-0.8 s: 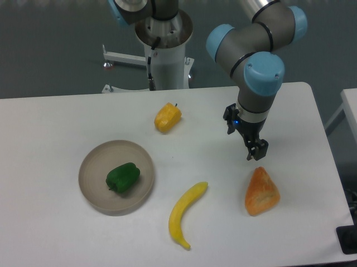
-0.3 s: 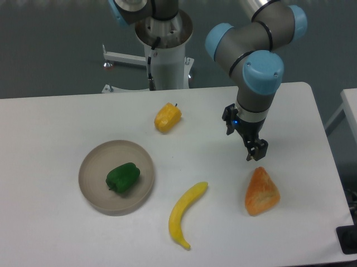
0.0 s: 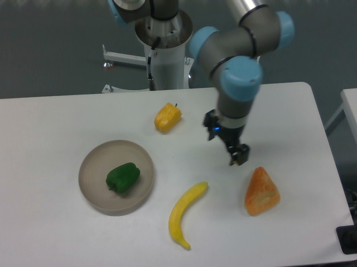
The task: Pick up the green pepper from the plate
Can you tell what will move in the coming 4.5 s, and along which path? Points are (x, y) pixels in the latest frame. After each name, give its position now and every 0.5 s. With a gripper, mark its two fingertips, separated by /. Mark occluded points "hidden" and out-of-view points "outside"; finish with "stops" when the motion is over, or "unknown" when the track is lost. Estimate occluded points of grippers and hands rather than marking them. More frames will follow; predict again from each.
green bell pepper: (123, 177) (123, 177) (123, 177) (123, 177) (122, 176) (157, 165) (194, 154) (221, 140) (243, 130) (245, 132)
gripper: (234, 162)/(214, 140) (176, 175)/(154, 154) (143, 186)/(119, 167) (129, 186)/(107, 166) (126, 180)/(118, 173) (139, 172)/(134, 168) (198, 157)/(194, 154) (229, 139)/(225, 136) (247, 132)/(244, 129) (249, 136)/(246, 131)

